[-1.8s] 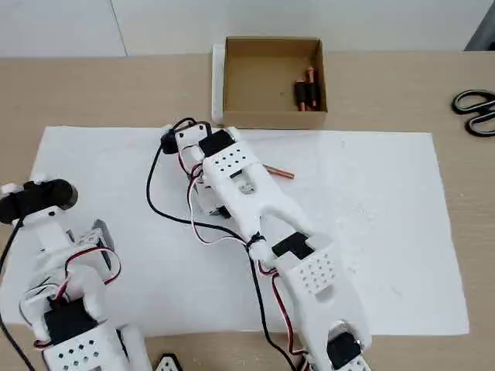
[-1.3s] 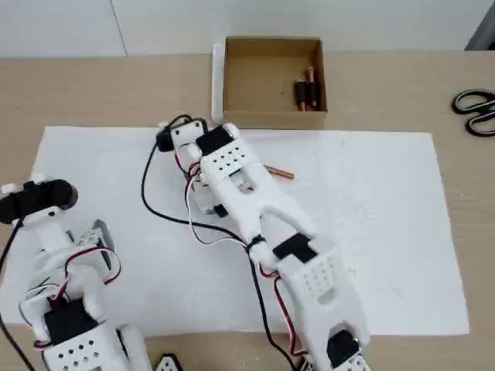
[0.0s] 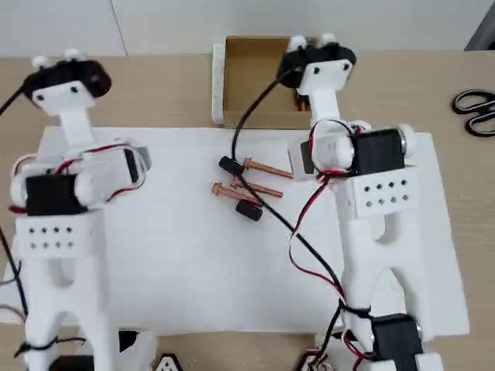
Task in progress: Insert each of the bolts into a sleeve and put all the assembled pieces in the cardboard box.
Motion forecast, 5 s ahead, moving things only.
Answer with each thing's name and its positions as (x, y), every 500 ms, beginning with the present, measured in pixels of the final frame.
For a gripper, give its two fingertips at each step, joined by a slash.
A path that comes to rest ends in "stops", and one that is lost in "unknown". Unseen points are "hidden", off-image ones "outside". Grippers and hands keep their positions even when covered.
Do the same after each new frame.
copper bolt: (237, 196) (237, 196) (237, 196) (237, 196) (237, 196) (237, 196) (237, 196) (236, 202) (234, 203) (231, 194) (214, 188)
black sleeve: (249, 210) (249, 210) (249, 210) (249, 210) (249, 210) (249, 210) (249, 210) (245, 218) (218, 259) (204, 279) (204, 279)
left gripper: (108, 153)/(145, 149) (184, 179)/(217, 184) (207, 166)/(237, 178) (212, 162)/(238, 173) (213, 169)/(242, 179) (219, 172)/(248, 182) (219, 177)/(248, 185) (217, 186)/(234, 193) (220, 185)/(233, 185) (221, 175)/(233, 175) (207, 170)/(218, 170)
right gripper: (302, 164)/(320, 162) (316, 172)/(335, 170) (312, 176)/(330, 174) (312, 177)/(329, 175) (312, 177)/(329, 175) (312, 177)/(329, 175) (312, 177)/(329, 175) (312, 177)/(329, 175) (312, 177)/(329, 175) (310, 181)/(328, 179) (310, 181)/(328, 179)

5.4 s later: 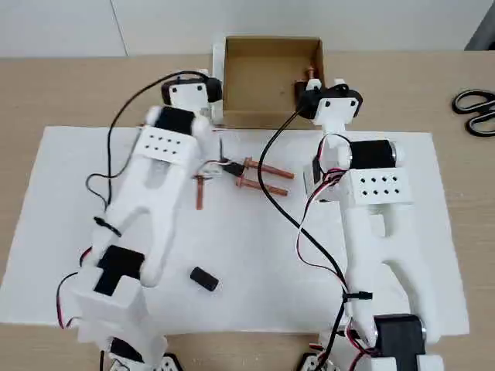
black sleeve: hidden hidden hidden hidden hidden hidden (346, 161) hidden (349, 230) (352, 186) (320, 182)
copper bolt: (200, 184) (189, 193) (178, 202) (166, 211) (164, 197) (162, 182) (156, 175) (152, 172) (149, 169) (149, 128) (197, 100)
left gripper: (195, 165)/(207, 166) (185, 175)/(197, 176) (176, 184)/(187, 186) (166, 193)/(178, 196) (164, 179)/(176, 182) (162, 165)/(174, 168) (155, 154)/(166, 157) (150, 151)/(162, 154) (148, 148)/(159, 151) (143, 107)/(156, 109) (188, 74)/(207, 77)
right gripper: (310, 181)/(328, 179) (310, 181)/(328, 179) (310, 181)/(328, 179) (310, 181)/(328, 179) (311, 179)/(329, 177) (312, 178)/(329, 175) (335, 164)/(357, 162) (340, 218)/(361, 215) (336, 221)/(359, 218) (338, 181)/(363, 179) (306, 179)/(330, 175)

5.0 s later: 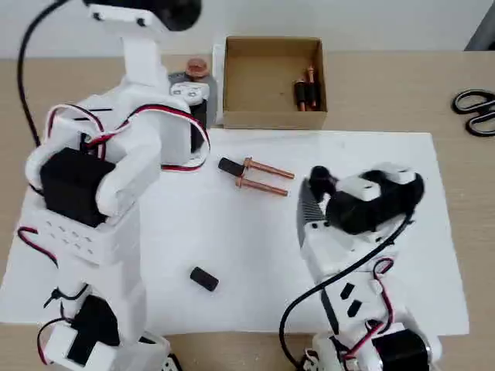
black sleeve: (320, 182) (295, 190) (295, 190) (294, 190) (294, 191) (293, 193) (290, 198) (287, 202) (286, 206) stops
copper bolt: (197, 100) (261, 101) (265, 113) (277, 114) (231, 114) (207, 146) (235, 148) (263, 151) (285, 154) (284, 161) (283, 167)
left gripper: (188, 74)/(207, 77) (251, 72)/(272, 78) (251, 83)/(275, 86) (266, 86)/(287, 88) (218, 86)/(241, 89) (195, 117)/(217, 119) (225, 120)/(246, 123) (254, 124)/(275, 127) (277, 127)/(297, 131) (276, 134)/(295, 138) (274, 141)/(294, 145)
right gripper: (306, 179)/(330, 175) (282, 187)/(305, 180) (281, 187)/(304, 180) (280, 187)/(303, 180) (280, 188)/(304, 181) (279, 190)/(302, 183) (276, 195)/(299, 188) (274, 200)/(297, 192) (272, 204)/(295, 196) stops

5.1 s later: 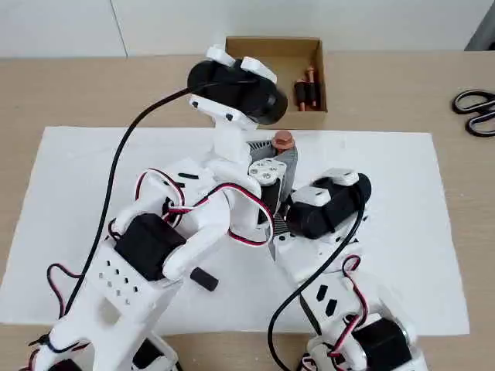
black sleeve: (287, 209) hidden hidden hidden hidden (325, 179) (387, 109) (321, 39) (289, 50) hidden hidden
copper bolt: (282, 169) (282, 180) (279, 190) (280, 196) (285, 200) (326, 178) (388, 105) hidden hidden hidden hidden
left gripper: (274, 142)/(293, 147) (273, 156)/(292, 161) (270, 168)/(289, 174) (263, 171)/(291, 182) (251, 160)/(305, 185) (110, 131)/(179, 129) (36, 206)/(97, 179) (36, 218)/(101, 196) (36, 223)/(102, 202) stops
right gripper: (274, 206)/(296, 199) (275, 208)/(298, 200) (275, 209)/(298, 201) (273, 210)/(296, 202) (276, 208)/(299, 200) (312, 172)/(336, 169) (372, 95)/(400, 97) (310, 29)/(332, 30) (280, 46)/(298, 45) (275, 75)/(293, 72) (270, 76)/(302, 72)

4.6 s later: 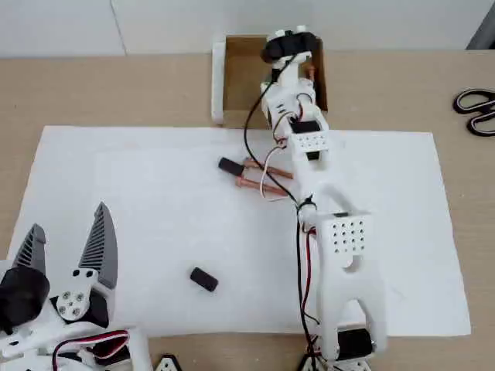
left gripper: (36, 223)/(102, 202) (37, 223)/(103, 202) (41, 222)/(104, 201) (41, 222)/(105, 201) (43, 222)/(106, 202) (45, 223)/(107, 202) (46, 223)/(108, 202) (46, 223)/(108, 202) (41, 230)/(96, 206) (15, 263)/(36, 225) (0, 282)/(0, 236)
right gripper: (275, 80)/(292, 77) (271, 77)/(303, 73) (271, 93)/(302, 88) (252, 134)/(278, 123) (246, 154)/(266, 137) (240, 174)/(254, 152) (236, 186)/(247, 161) (233, 189)/(245, 165) (224, 197)/(238, 174) (228, 219)/(242, 197) (230, 234)/(244, 211)

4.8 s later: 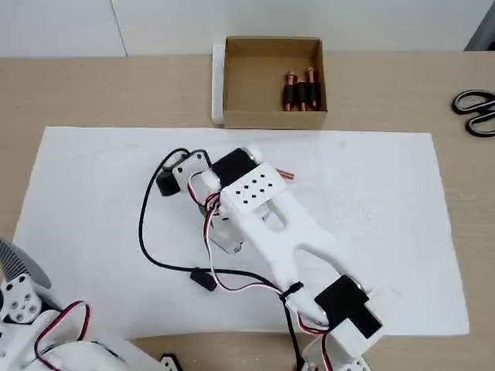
right gripper: (230, 233)/(244, 210) (229, 235)/(243, 213) (229, 237)/(243, 215) (221, 248)/(235, 226) (207, 266)/(222, 243) (194, 283)/(208, 260) (195, 288)/(209, 266) (197, 287)/(209, 269) (196, 286)/(206, 272) (200, 273)/(210, 259) (213, 254)/(224, 240)

